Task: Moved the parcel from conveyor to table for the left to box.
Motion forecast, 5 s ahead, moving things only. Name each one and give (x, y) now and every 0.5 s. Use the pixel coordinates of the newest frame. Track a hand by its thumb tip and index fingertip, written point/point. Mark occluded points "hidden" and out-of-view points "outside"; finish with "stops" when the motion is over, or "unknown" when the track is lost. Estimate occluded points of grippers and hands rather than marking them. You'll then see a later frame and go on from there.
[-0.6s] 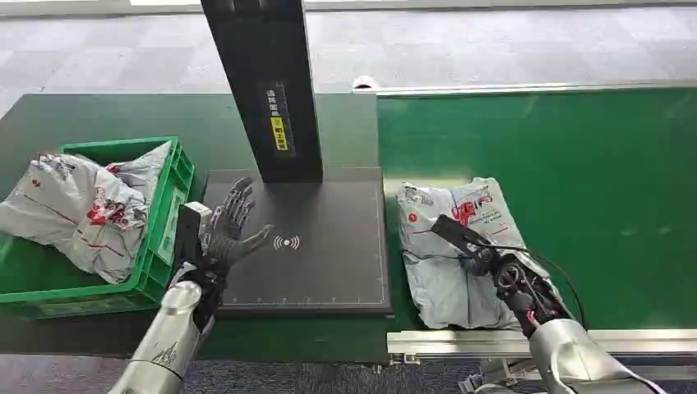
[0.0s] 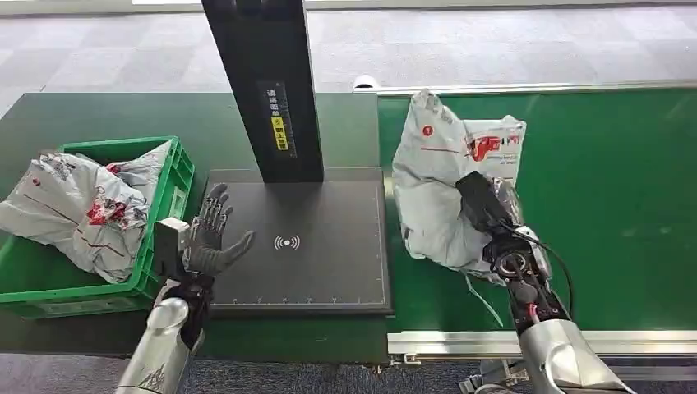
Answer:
grey plastic parcel with red and black print: (455, 187) (412, 203) (368, 218) (325, 234) (320, 241) (308, 257) (306, 260) (306, 260) (306, 260) (305, 257) (300, 247)
left robot hand: (254, 233)/(224, 186) (216, 221)/(179, 181) (178, 208)/(134, 175) (141, 196)/(89, 170) (147, 194)/(95, 167) (165, 188)/(115, 158) (177, 188)/(130, 158) (241, 215)/(201, 169) (313, 272)/(298, 204) (304, 270)/(303, 216) (298, 259)/(303, 221)
right robot hand: (469, 209)/(490, 180) (430, 219)/(444, 190) (391, 230)/(397, 201) (352, 241)/(351, 212) (340, 245)/(335, 208) (312, 250)/(299, 190) (311, 245)/(315, 172) (341, 217)/(361, 164) (382, 192)/(403, 153) (396, 196)/(418, 155) (383, 206)/(407, 172)

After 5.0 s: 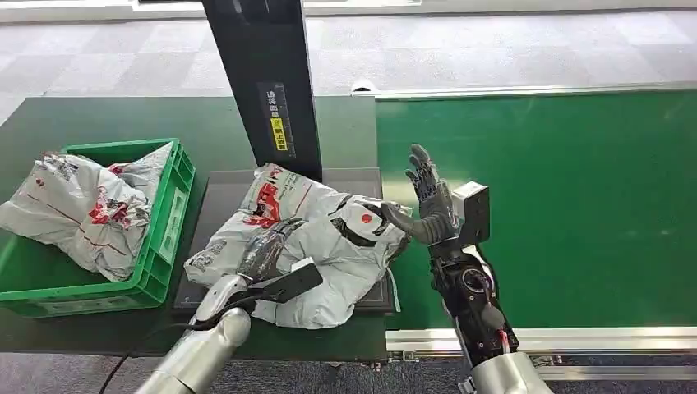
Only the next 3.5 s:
grey plastic parcel with red and black print: (300, 247) (235, 210) (171, 173) (107, 136) (43, 175) (42, 189) (56, 196) (68, 202)
left robot hand: (298, 259)/(303, 221) (229, 238)/(219, 203) (160, 216)/(134, 185) (92, 195)/(50, 167) (48, 218)/(14, 198) (72, 210)/(28, 183) (113, 194)/(54, 155) (146, 181)/(75, 133)

